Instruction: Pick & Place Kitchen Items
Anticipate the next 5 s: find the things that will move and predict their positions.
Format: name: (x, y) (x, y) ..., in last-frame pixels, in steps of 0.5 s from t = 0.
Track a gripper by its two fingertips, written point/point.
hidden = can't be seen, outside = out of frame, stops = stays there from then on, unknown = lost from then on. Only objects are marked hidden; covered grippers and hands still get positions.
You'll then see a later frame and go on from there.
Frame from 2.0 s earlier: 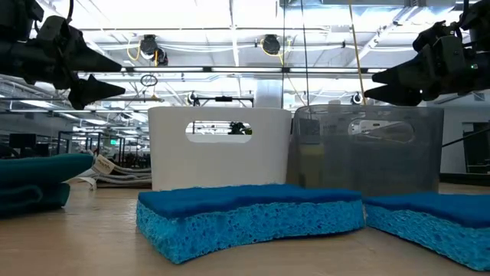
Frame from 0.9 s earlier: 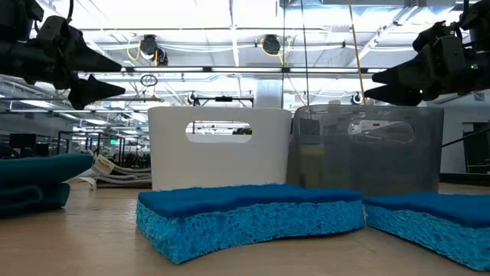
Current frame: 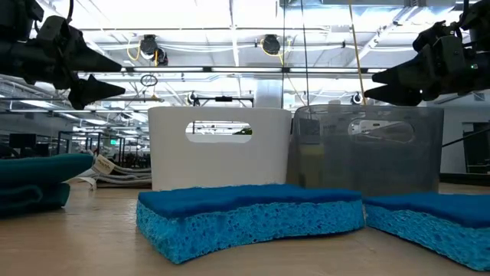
robot's right gripper: (372, 101)/(365, 111) (370, 51)/(361, 84) outside/(347, 39) outside outside outside outside outside outside outside outside

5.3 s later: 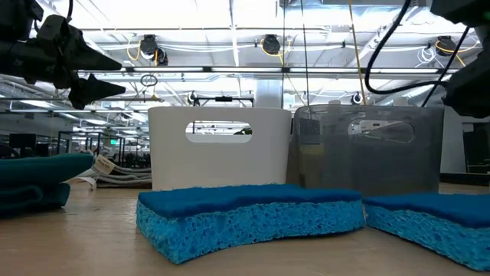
blue sponge: hidden hidden (488, 186) (485, 182) (481, 177) (443, 123) (371, 35) (340, 35) (330, 80) (324, 121) (331, 147)
robot's right gripper: outside outside outside outside outside (416, 122)/(418, 125) (351, 40)/(350, 43) (322, 46)/(322, 50) (302, 71)/(303, 72) (320, 143)/(321, 144) (323, 162)/(324, 162)

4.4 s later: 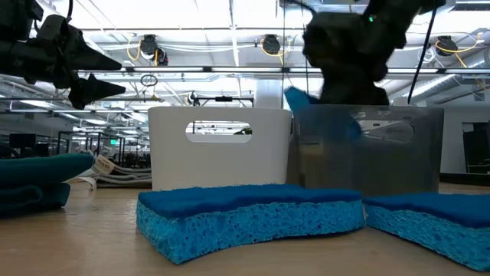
blue sponge: (322, 115) (330, 146) (334, 151) (334, 152) (330, 134) (333, 122) (338, 107) (325, 149) (328, 151) (329, 157) (331, 165)
translucent grey bin: (366, 150) (366, 150) (368, 151) (370, 151) (382, 151) (389, 150) stops
robot's right gripper: (318, 132)/(319, 133) (324, 159)/(325, 160) (324, 165)/(326, 166) (323, 163)/(330, 169) (322, 135)/(328, 149) (327, 128)/(331, 144) (331, 106)/(333, 130) (326, 100)/(326, 135) (303, 91)/(298, 120) (291, 123)/(290, 131) (285, 136)/(285, 137)

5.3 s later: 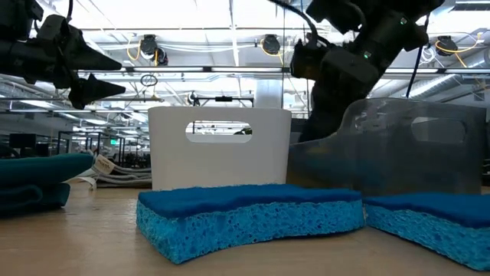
translucent grey bin: (389, 150) (389, 150) (389, 150) (382, 150) (367, 149) stops
robot's right gripper: (298, 151)/(298, 151) (328, 83)/(328, 83) (482, 78)/(482, 78) (475, 137)/(475, 137) (426, 132)/(426, 132) (460, 106)/(460, 106) outside outside outside outside outside

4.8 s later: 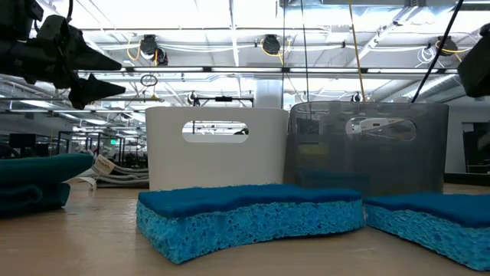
blue sponge: hidden hidden hidden (475, 11) (423, 22) (370, 34) (331, 34) (336, 17) (342, 21) (342, 62) (342, 103)
robot's right gripper: outside outside outside outside (317, 15)/(317, 15) (312, 44)/(312, 44) (343, 28)/(343, 28) (349, 8)/(349, 8) (354, 3)/(354, 3) (339, 8)/(339, 8) (326, 69)/(326, 69)

